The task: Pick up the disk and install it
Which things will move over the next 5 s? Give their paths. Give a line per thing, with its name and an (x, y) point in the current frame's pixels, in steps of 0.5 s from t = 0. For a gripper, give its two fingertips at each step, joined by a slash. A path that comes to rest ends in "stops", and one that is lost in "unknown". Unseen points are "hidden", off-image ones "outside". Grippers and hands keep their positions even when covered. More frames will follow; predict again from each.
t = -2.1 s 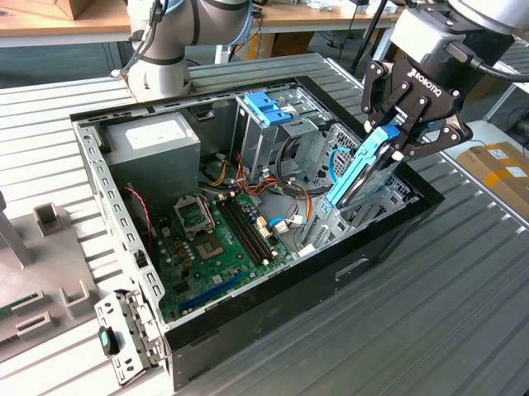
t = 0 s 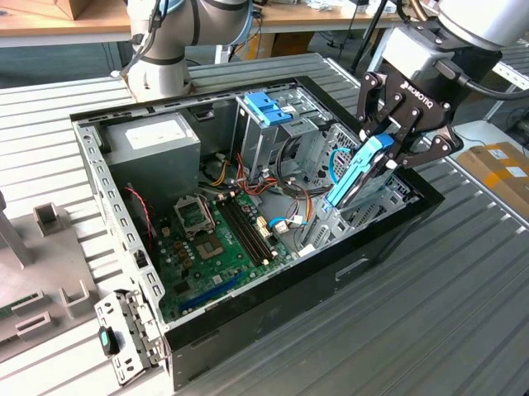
hard disk in blue caddy: (359, 179) (358, 181) (356, 183) (353, 186) (342, 212) stops
gripper: (361, 156)/(375, 171) (360, 158)/(373, 173) (359, 159)/(373, 174) (359, 159)/(373, 174) (355, 153)/(378, 178) (356, 151)/(379, 176) (359, 155)/(371, 169) (368, 160)/(368, 160) (364, 155)/(364, 155) (368, 150)/(368, 150) (367, 150)/(367, 150)

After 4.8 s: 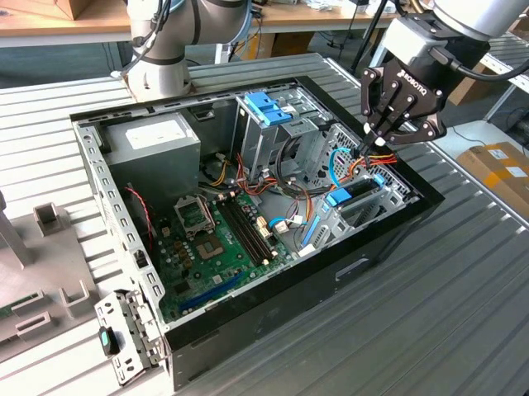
gripper: (367, 150)/(367, 150) (367, 150)/(367, 150) (367, 150)/(367, 150) (365, 148)/(368, 151) (361, 143)/(373, 156) (363, 141)/(375, 154) (363, 143)/(376, 155) (366, 143)/(380, 155) (377, 142)/(391, 153) (383, 142)/(398, 153) (386, 143)/(401, 152)

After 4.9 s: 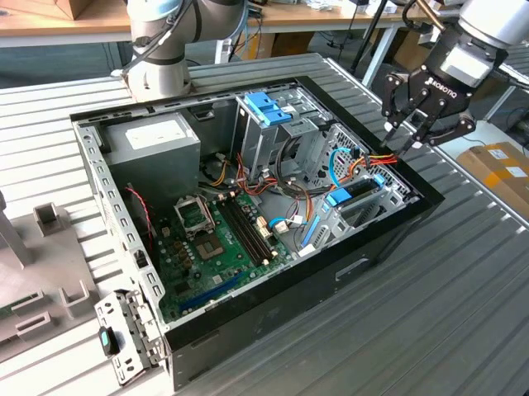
gripper: (386, 143)/(401, 152) (388, 143)/(403, 152) (389, 144)/(405, 152) (391, 146)/(406, 152) (392, 148)/(407, 153) (394, 152)/(410, 157) (398, 158)/(413, 162) (397, 160)/(412, 164) (394, 159)/(408, 163) (393, 159)/(408, 162) (399, 160)/(402, 161)

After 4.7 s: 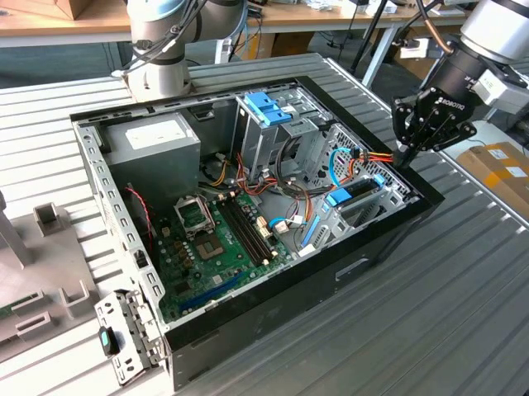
gripper: (397, 160)/(404, 162) (399, 160)/(402, 161) (399, 160)/(402, 161) (400, 158)/(403, 159) (395, 160)/(399, 161) (394, 159)/(398, 161) (393, 159)/(397, 160) (392, 159)/(395, 160) (390, 159)/(394, 160) (387, 159)/(391, 161) (385, 159)/(389, 161)

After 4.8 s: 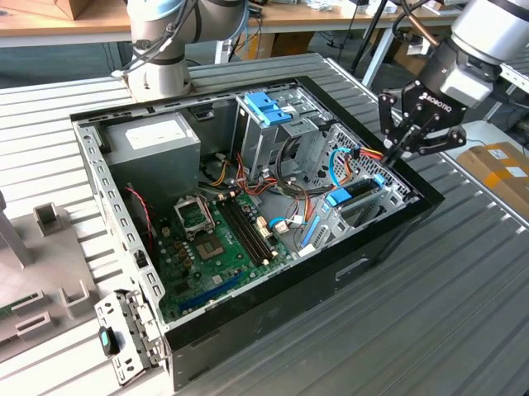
gripper: (386, 159)/(390, 161) (384, 159)/(388, 161) (382, 159)/(386, 161) (381, 159)/(384, 162) (380, 159)/(383, 162) (377, 160)/(380, 162) (373, 161)/(376, 164) (373, 161)/(375, 164) (374, 162)/(376, 165) (374, 165)/(376, 168) (371, 167)/(374, 170)

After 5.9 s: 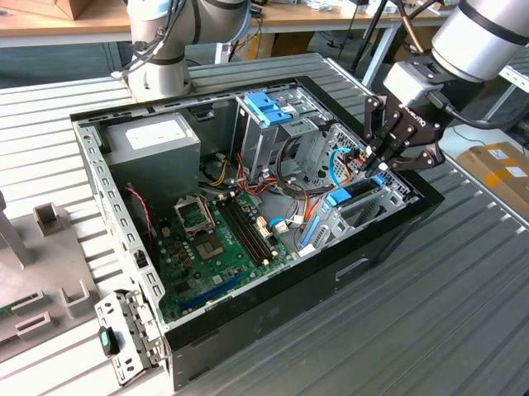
gripper: (369, 169)/(372, 172) (368, 172)/(371, 175) (367, 174)/(369, 177) (365, 176)/(368, 179) (363, 179)/(366, 182) stops

